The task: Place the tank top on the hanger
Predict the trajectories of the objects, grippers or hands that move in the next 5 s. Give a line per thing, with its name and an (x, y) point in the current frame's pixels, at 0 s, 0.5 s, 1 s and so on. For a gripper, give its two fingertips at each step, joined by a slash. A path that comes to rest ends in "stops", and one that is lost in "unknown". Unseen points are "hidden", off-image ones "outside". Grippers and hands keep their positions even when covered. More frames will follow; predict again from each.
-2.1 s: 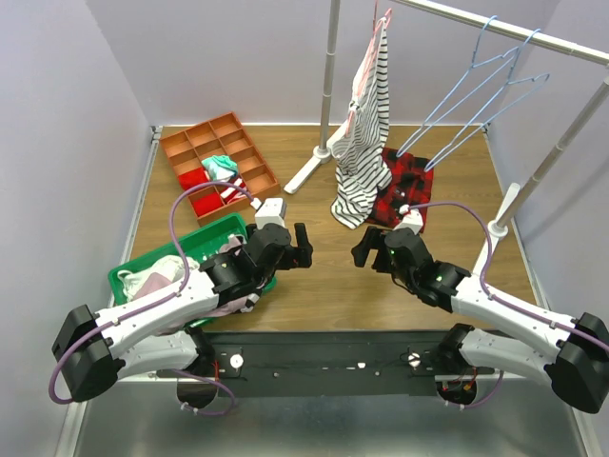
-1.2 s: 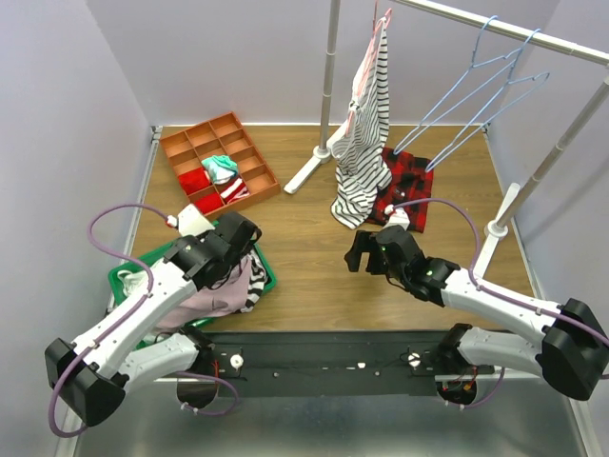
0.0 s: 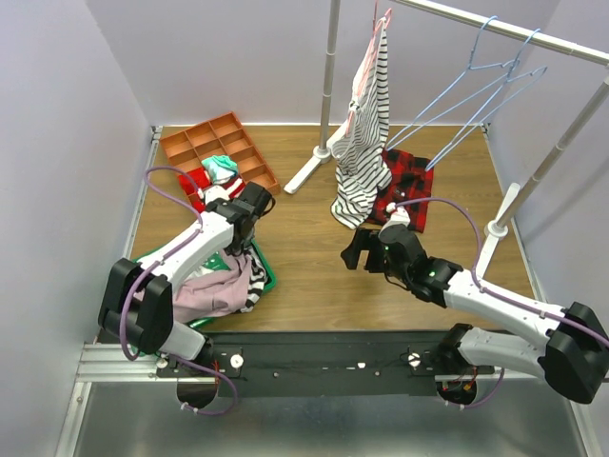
pink tank top: (202, 288) (200, 284) (169, 224) (228, 218) (295, 221) (348, 231) (349, 233) (348, 233) (347, 232) (335, 215) (319, 165)
robot's left gripper: (229, 247)/(233, 245) (189, 209)/(189, 209) (154, 101)/(154, 101) (194, 1)/(194, 1) (302, 25)/(302, 25) (346, 160)/(360, 159) (291, 203)/(309, 199) (293, 233)/(303, 231) (302, 237)/(302, 237) (272, 174)/(272, 174) (256, 73)/(256, 73)
robot's right gripper: (343, 253)/(371, 254) (344, 254)/(372, 254) (335, 238)/(363, 237) (322, 219)/(351, 217) (331, 211)/(360, 209) (358, 265)/(386, 267) (359, 286)/(382, 288) (356, 278)/(365, 279) (362, 270)/(362, 270) (359, 212)/(359, 212) (388, 100)/(388, 100)

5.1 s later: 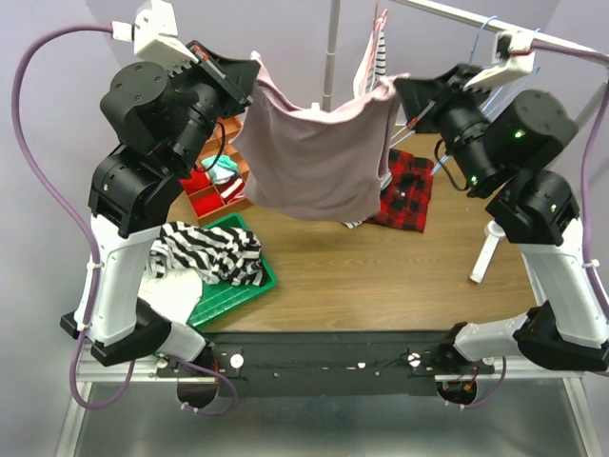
pink tank top: (316, 154) (329, 205) (335, 255) stops
light blue wire hanger: (460, 89) (459, 90) (458, 90) (461, 88) (461, 89) (462, 89) (463, 84) (460, 71) (449, 73) (423, 101) (369, 158)
robot's left gripper: (254, 61)/(254, 61) (285, 145)/(285, 145) (296, 220)/(310, 220) (350, 125)/(367, 133) (393, 105)/(408, 117) (418, 115)/(429, 125) (428, 116)/(428, 116) (426, 106)/(426, 106) (419, 101)/(419, 101) (393, 131)/(393, 131) (339, 192)/(339, 192)
robot's right gripper: (397, 80)/(397, 80) (380, 166)/(380, 166) (376, 256)/(402, 261) (375, 255)/(402, 262) (374, 258)/(400, 265) (373, 261)/(398, 267) (371, 262)/(397, 268) (372, 262)/(397, 268) (372, 263)/(397, 268) (371, 260)/(396, 266) (370, 263)/(391, 267)

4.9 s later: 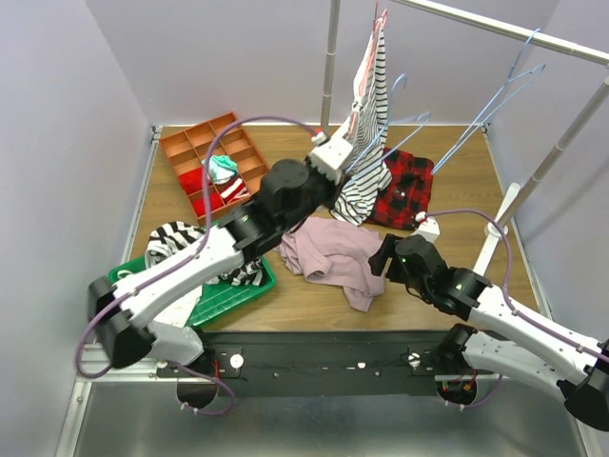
light blue wire hanger: (381, 144) (326, 212) (307, 235) (313, 257) (326, 261) (341, 260) (346, 257) stops
robot's left gripper: (350, 175)/(350, 175) (295, 242)/(295, 242) (269, 266)/(269, 266) (275, 279)/(275, 279) (281, 283)/(281, 283) (309, 277)/(309, 277) (325, 278)/(325, 278) (331, 274)/(331, 274) (330, 275)/(330, 275) (331, 274)/(331, 274) (322, 263)/(333, 271)
robot's right gripper: (370, 259)/(394, 264) (371, 282)/(382, 283) (368, 284)/(379, 286) (375, 286)/(375, 286) (371, 262)/(371, 262) (375, 254)/(375, 254) (378, 252)/(378, 252) (367, 244)/(388, 245) (352, 227)/(371, 226) (361, 224)/(363, 224) (369, 222)/(369, 222)

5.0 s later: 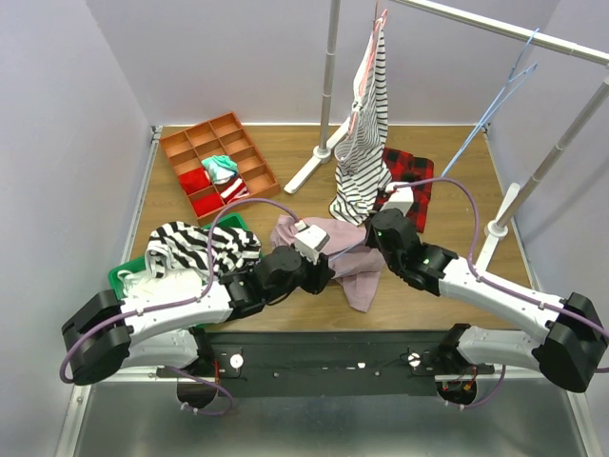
light blue wire hanger: (350, 254) (349, 257) (352, 261) (353, 262) (353, 263) stops
robot's left gripper: (323, 264)/(335, 271) (304, 250)/(315, 252) (306, 255)/(323, 259) (310, 253)/(325, 257) (308, 251)/(308, 251) (314, 250)/(330, 257) (319, 258)/(329, 263) (310, 252)/(310, 252) (304, 250)/(324, 257) (312, 253)/(312, 253) (290, 242)/(290, 242)
robot's right gripper: (369, 222)/(369, 222) (374, 229)/(374, 229) (376, 231)/(376, 231) (375, 233)/(375, 233) (374, 235)/(374, 235) (374, 238)/(374, 238) stops

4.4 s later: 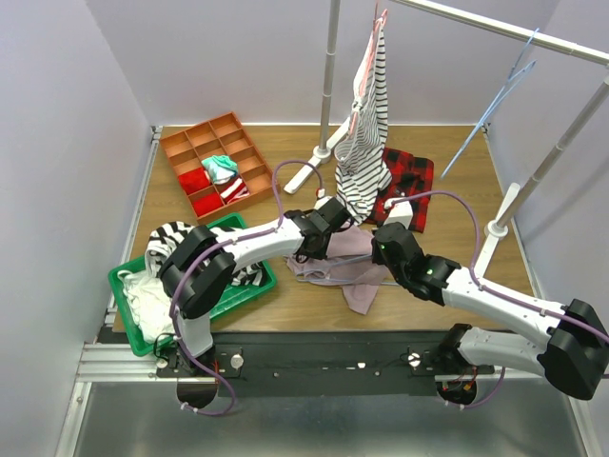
light blue wire hanger: (356, 267) (357, 266) (359, 264) (360, 264) (362, 264) (364, 265) (365, 261) (365, 252) (363, 258) (362, 260) (352, 248)
robot's left gripper: (311, 252)/(315, 253) (297, 244)/(297, 244) (276, 249)/(276, 249) (270, 254)/(277, 253) (283, 248)/(290, 249) (281, 245)/(288, 248) (286, 250)/(286, 250) (276, 256)/(276, 256) (274, 241)/(274, 241) (277, 232)/(277, 232) (278, 227)/(278, 227)
robot's right gripper: (375, 241)/(375, 241) (375, 241)/(375, 241) (375, 236)/(375, 236) (379, 237)/(379, 237) (380, 237)/(380, 237) (380, 237)/(380, 237) (380, 237)/(380, 237) (383, 224)/(383, 224) (385, 233)/(385, 233) (386, 233)/(386, 233) (378, 229)/(378, 229)

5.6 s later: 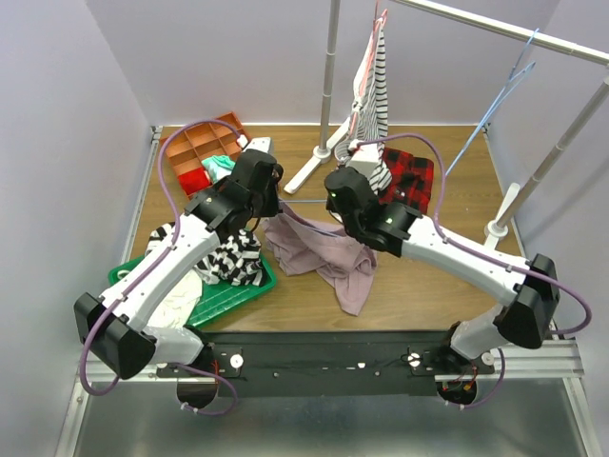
pink tank top: (325, 252) (324, 244) (325, 221) (331, 220) (338, 230) (341, 234) (343, 235) (344, 235) (349, 224) (362, 188) (369, 169)
light blue wire hanger: (329, 219) (317, 200) (325, 152) (335, 160) (346, 184) (350, 194) (349, 195) (349, 194) (354, 174) (374, 116) (389, 90)
robot's left gripper: (277, 202)/(277, 202) (262, 194)/(282, 195) (229, 155)/(255, 157) (259, 125)/(284, 139) (288, 188)/(302, 206) (296, 204)/(309, 221) (312, 225)/(314, 229) (314, 229)/(314, 229) (318, 222)/(318, 222) (333, 183)/(333, 183) (352, 155)/(352, 155)
robot's right gripper: (335, 186)/(335, 186) (327, 164)/(327, 164) (343, 111)/(343, 111) (356, 111)/(356, 111) (340, 159)/(340, 159) (339, 160)/(339, 160) (344, 158)/(344, 158) (334, 170)/(358, 157) (349, 181)/(387, 168) (394, 172)/(433, 170) (407, 165)/(446, 167)

